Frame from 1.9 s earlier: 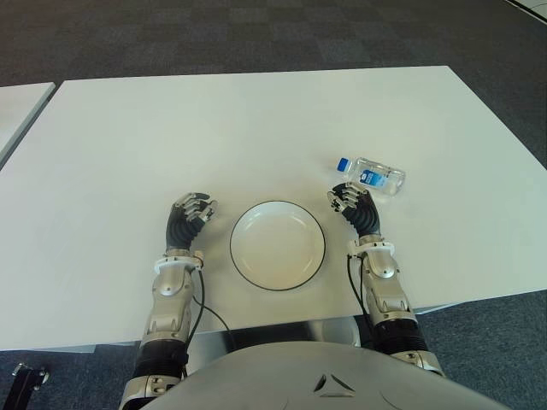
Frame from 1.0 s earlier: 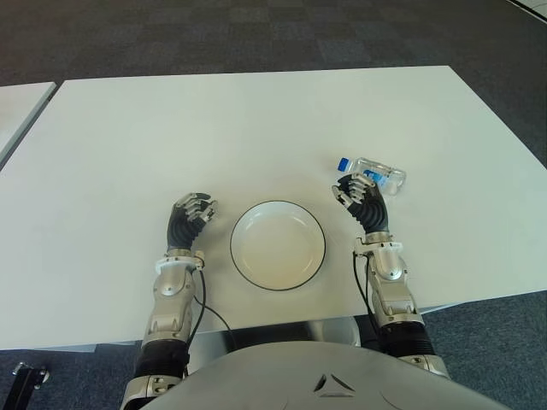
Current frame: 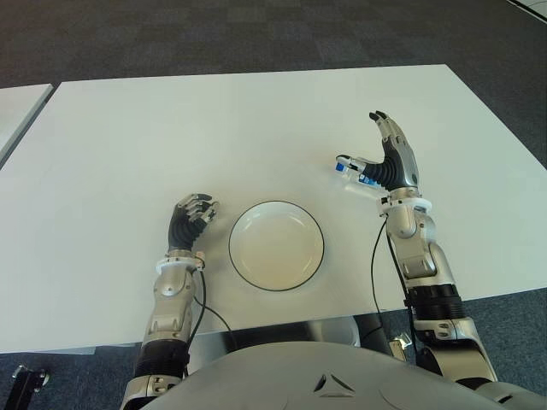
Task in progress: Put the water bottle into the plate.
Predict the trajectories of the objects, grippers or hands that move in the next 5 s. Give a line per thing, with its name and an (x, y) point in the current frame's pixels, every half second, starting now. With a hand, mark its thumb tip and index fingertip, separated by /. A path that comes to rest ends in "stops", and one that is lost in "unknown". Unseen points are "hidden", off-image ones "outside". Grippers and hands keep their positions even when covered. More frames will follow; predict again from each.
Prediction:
clear water bottle with blue cap: (373, 176) (373, 176) (373, 176) (373, 176) (376, 177) (379, 178) (381, 179) (386, 181) (390, 186) stops
right robot hand: (337, 158)/(370, 114) (335, 148)/(365, 119) (332, 154)/(358, 134) (331, 163)/(356, 145) (332, 166)/(359, 148) (334, 169)/(362, 148) (336, 172)/(367, 148) (340, 175)/(374, 149) (344, 178)/(380, 152) stops

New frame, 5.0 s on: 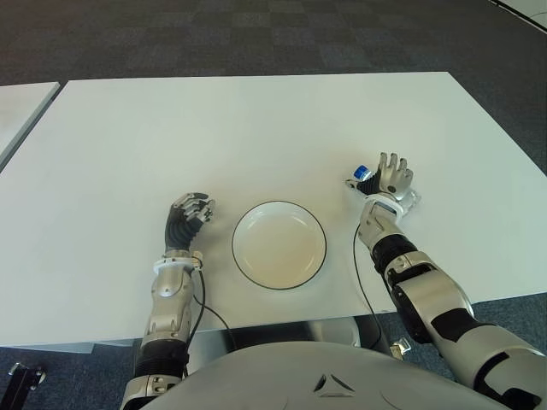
clear water bottle with blue cap: (391, 187) (392, 188) (394, 189) (394, 189) (393, 191) (390, 194) (385, 199) (379, 208) (380, 217) (382, 228) (384, 236)
right robot hand: (346, 182)/(382, 154) (349, 183)/(376, 166) (351, 180)/(378, 167) (351, 179)/(377, 167) (350, 177)/(377, 166) (348, 177)/(376, 166) (345, 178)/(374, 167) (340, 179)/(369, 167) (341, 182)/(369, 163) (343, 197)/(372, 163) (351, 210)/(381, 173)

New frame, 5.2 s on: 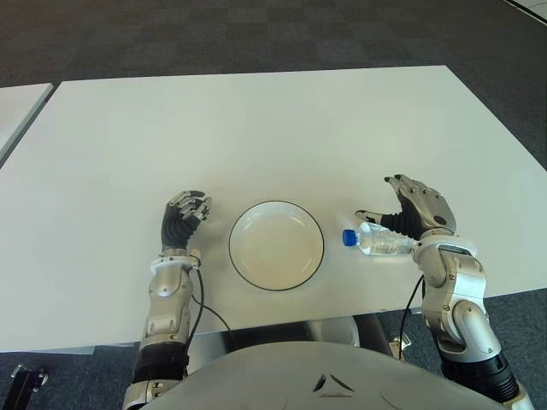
clear water bottle with blue cap: (385, 239) (385, 238) (385, 237) (385, 237) (385, 237) (385, 237) (385, 237) (385, 237) (385, 237) (388, 240) (404, 252)
left robot hand: (210, 198)/(204, 194) (215, 198)/(209, 194) (220, 198)/(214, 194) (223, 196)/(217, 191) (228, 196)/(223, 192) (231, 195)/(226, 191) (234, 194)/(229, 190) (233, 191)/(228, 187) (229, 191)/(224, 186) (226, 192)/(221, 188) (219, 194)/(213, 191)
right robot hand: (356, 213)/(385, 179) (356, 207)/(383, 171) (355, 203)/(379, 161) (352, 203)/(366, 149) (363, 217)/(370, 166) (373, 218)/(372, 168) (382, 218)/(374, 171) (387, 232)/(373, 181) (387, 261)/(370, 209) (388, 281)/(368, 227) (395, 285)/(375, 230)

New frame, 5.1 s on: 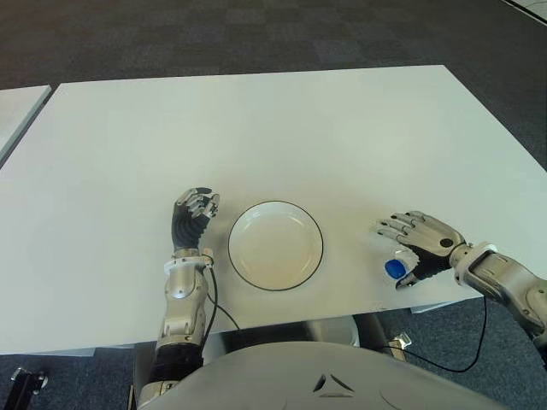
clear water bottle with blue cap: (408, 255) (413, 245) (417, 235) (419, 230) stops
left robot hand: (217, 195)/(212, 191) (214, 196)/(209, 193) (211, 198)/(205, 195) (209, 200)/(202, 197) (207, 201)/(200, 197) (208, 201)/(201, 197) (209, 202)/(202, 197) (209, 202)/(203, 197) (209, 201)/(203, 196) stops
right robot hand: (397, 286)/(376, 231) (392, 270)/(373, 219) (388, 255)/(371, 209) (387, 250)/(372, 205) (386, 248)/(373, 203) (388, 244)/(374, 200) (390, 239)/(377, 195) (397, 231)/(391, 185) (412, 222)/(412, 176) (415, 228)/(420, 183) (414, 236)/(413, 192)

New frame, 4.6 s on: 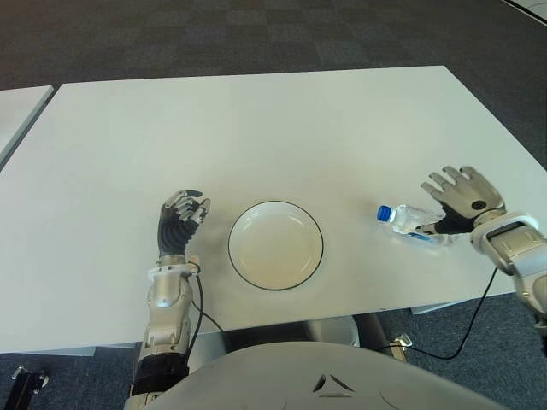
clear water bottle with blue cap: (420, 225) (421, 227) (421, 228) (418, 234) (415, 237) (411, 239) (406, 237) (403, 236) (401, 235) (396, 234) (387, 214)
left robot hand: (209, 199)/(203, 194) (205, 198)/(199, 193) (201, 197)/(195, 193) (197, 197)/(191, 192) (193, 197)/(186, 193) (190, 198)/(183, 194) stops
right robot hand: (415, 229)/(421, 184) (413, 238)/(412, 193) (411, 248)/(402, 202) (418, 257)/(397, 209) (412, 263)/(392, 213) (401, 266)/(387, 215) (395, 264)/(385, 215) (390, 263)/(383, 214) (387, 263)/(381, 214) (382, 261)/(377, 214) (374, 241)/(370, 194)

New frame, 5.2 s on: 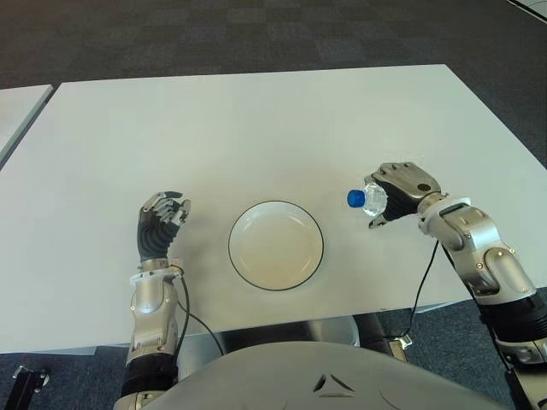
clear water bottle with blue cap: (382, 201) (368, 174) (340, 162) (298, 185) (276, 208) (273, 227) (276, 238) (280, 242) (285, 249) (282, 247) (280, 245)
right robot hand: (370, 227)/(366, 180) (358, 201)/(352, 152) (332, 191)/(318, 138) (300, 212)/(269, 165) (282, 234)/(243, 194) (285, 253)/(243, 217) (290, 264)/(250, 229) (296, 271)/(254, 237) (298, 273)/(246, 237) (291, 262)/(243, 226) (284, 251)/(240, 216)

